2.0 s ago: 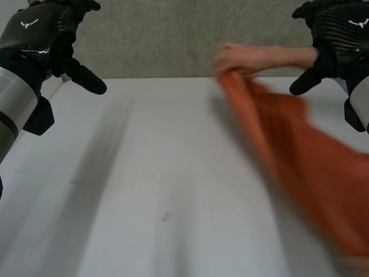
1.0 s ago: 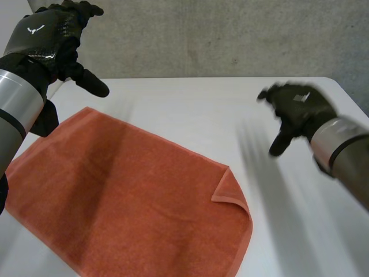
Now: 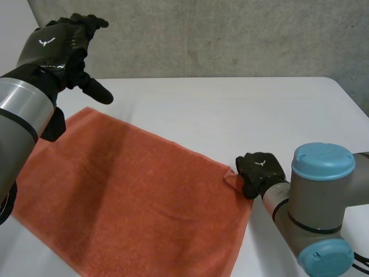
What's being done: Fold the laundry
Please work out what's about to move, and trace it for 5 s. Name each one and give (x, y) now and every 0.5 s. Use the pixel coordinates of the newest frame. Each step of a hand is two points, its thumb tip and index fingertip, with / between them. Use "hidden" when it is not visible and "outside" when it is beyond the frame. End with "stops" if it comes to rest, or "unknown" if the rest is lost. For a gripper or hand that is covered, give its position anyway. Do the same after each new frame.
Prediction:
orange towel: (127, 201) (144, 160) (161, 170) (164, 156) (170, 176) (167, 72) (166, 106) (166, 147) (166, 149) (167, 149) (169, 146)
left robot hand: (111, 100)/(107, 24) (107, 129)/(116, 78) (132, 134)/(136, 128) (144, 156)/(156, 121) (120, 118)/(126, 102) outside (104, 171)/(111, 156) (100, 175)/(108, 146) (74, 197)/(85, 165) (65, 207)/(75, 180) (63, 188)/(69, 176)
right robot hand: (247, 193)/(239, 175) (223, 70)/(216, 49) (239, 35)/(238, 16) (258, 14)/(256, 3) (267, 82)/(265, 70) outside (287, 132)/(285, 121) (299, 139)/(298, 129) (303, 146)/(303, 136) (305, 149)/(305, 139) (306, 149)/(305, 138)

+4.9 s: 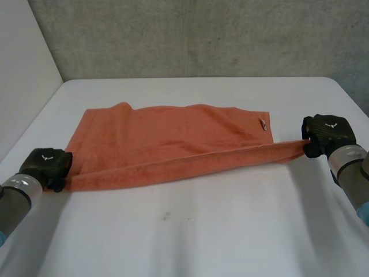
orange towel: (170, 146) (168, 147) (179, 149) (190, 150) (192, 151) (193, 152) (209, 154) (224, 157) (241, 160) (209, 161) (200, 162)
left robot hand: (61, 186)/(67, 175) (69, 197)/(76, 180) (54, 180)/(58, 167) (39, 163)/(40, 155) (69, 148)/(76, 123) (99, 133)/(111, 92) (97, 145)/(109, 101) (95, 157)/(108, 109) (94, 165)/(107, 114) stops
right robot hand: (306, 149)/(305, 138) (306, 149)/(305, 139) (330, 146)/(327, 136) (354, 144)/(350, 132) (331, 142)/(327, 118) (307, 140)/(305, 104) (331, 144)/(330, 117) (355, 149)/(354, 131) (368, 132)/(367, 120) (195, 169)/(177, 152) (230, 182)/(217, 147)

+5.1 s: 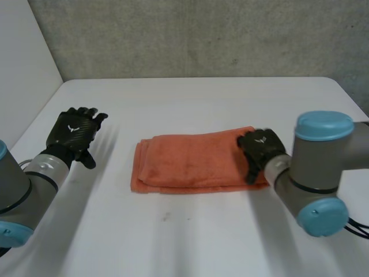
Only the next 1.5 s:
orange towel: (200, 162) (192, 163) (184, 163) (177, 163)
left robot hand: (93, 167)/(107, 115) (119, 166)/(129, 115) (144, 166)/(151, 115) (164, 165)/(169, 115)
right robot hand: (250, 182)/(239, 143) (235, 174)/(224, 132) (220, 167)/(209, 121) (208, 160)/(197, 112)

